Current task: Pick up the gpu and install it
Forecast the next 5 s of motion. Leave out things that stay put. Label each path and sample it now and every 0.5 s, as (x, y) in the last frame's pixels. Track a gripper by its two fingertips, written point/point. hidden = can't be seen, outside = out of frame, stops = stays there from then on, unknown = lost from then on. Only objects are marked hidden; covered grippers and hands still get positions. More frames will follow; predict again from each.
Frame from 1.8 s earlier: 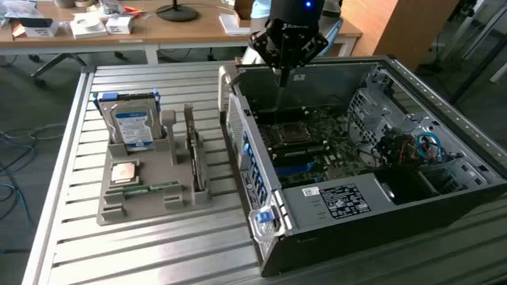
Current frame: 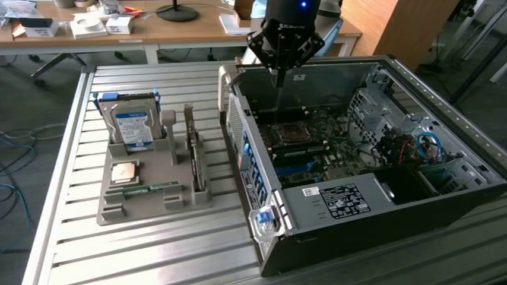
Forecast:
gripper: (278, 84)/(277, 84) (277, 84)/(276, 84) (275, 84)/(275, 84) (273, 85)/(273, 85) (272, 85)/(272, 85) (270, 85)/(270, 85) (269, 86)/(269, 86) (267, 86)/(267, 86) (265, 86)/(265, 86) (262, 87)/(262, 87) (258, 87)/(258, 87)

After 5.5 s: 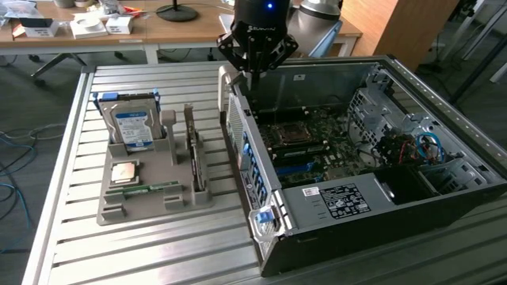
gripper: (254, 88)/(254, 88) (249, 88)/(249, 88) (244, 89)/(244, 89) (239, 89)/(239, 89) (234, 90)/(234, 90) (230, 90)/(229, 90) (225, 91)/(224, 91) (219, 91)/(218, 91) (213, 92)/(213, 92) (208, 92)/(208, 92) (203, 93)/(203, 93)

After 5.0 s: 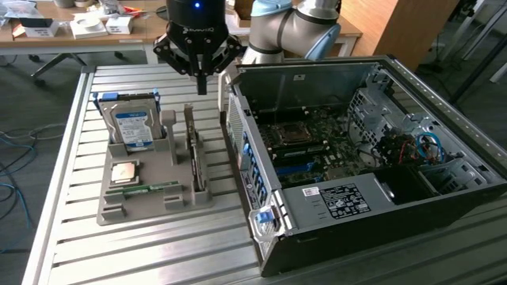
gripper: (203, 93)/(203, 93) (199, 93)/(198, 93) (193, 94)/(193, 94) (189, 94)/(189, 94) (187, 95)/(186, 95) (187, 95)/(186, 95) (187, 96)/(187, 96) (187, 99)/(187, 99) stops

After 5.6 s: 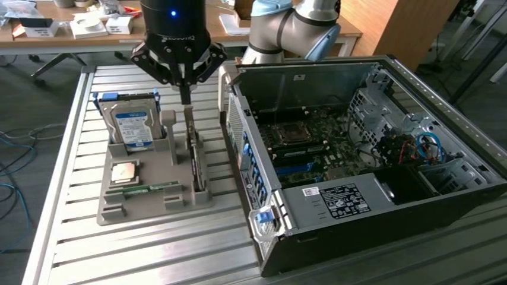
gripper: (188, 103)/(187, 103) (186, 103)/(185, 103) (185, 103)/(185, 103) (185, 103)/(185, 103) (186, 103)/(185, 103) (191, 103)/(179, 104) (197, 102)/(173, 103) (197, 102)/(173, 104) (197, 106)/(174, 107) (198, 110)/(174, 112) (198, 114)/(175, 116)

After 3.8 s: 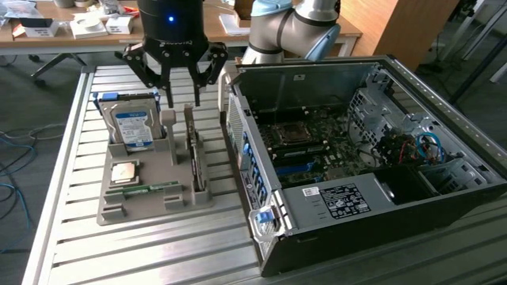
gripper: (197, 104)/(173, 106) (197, 108)/(174, 110) (198, 112)/(175, 114) (198, 116)/(176, 118) (198, 119)/(176, 121) (199, 121)/(176, 123) (199, 122)/(177, 124) (199, 122)/(177, 124) (200, 122)/(175, 124) (201, 125)/(175, 127) (201, 128)/(176, 130)

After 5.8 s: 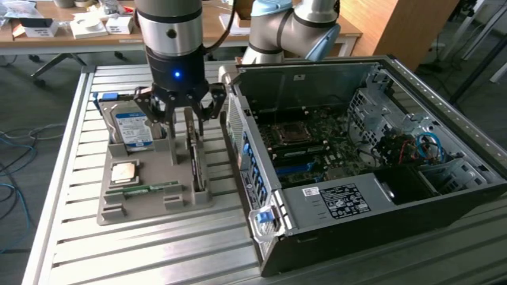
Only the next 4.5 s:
gripper: (201, 133)/(177, 136) (202, 136)/(177, 138) (202, 139)/(177, 141) (202, 142)/(178, 144) (203, 143)/(180, 145) (205, 144)/(181, 147) (205, 147)/(182, 150) (206, 150)/(183, 153) (207, 152)/(184, 155) (208, 154)/(185, 157)

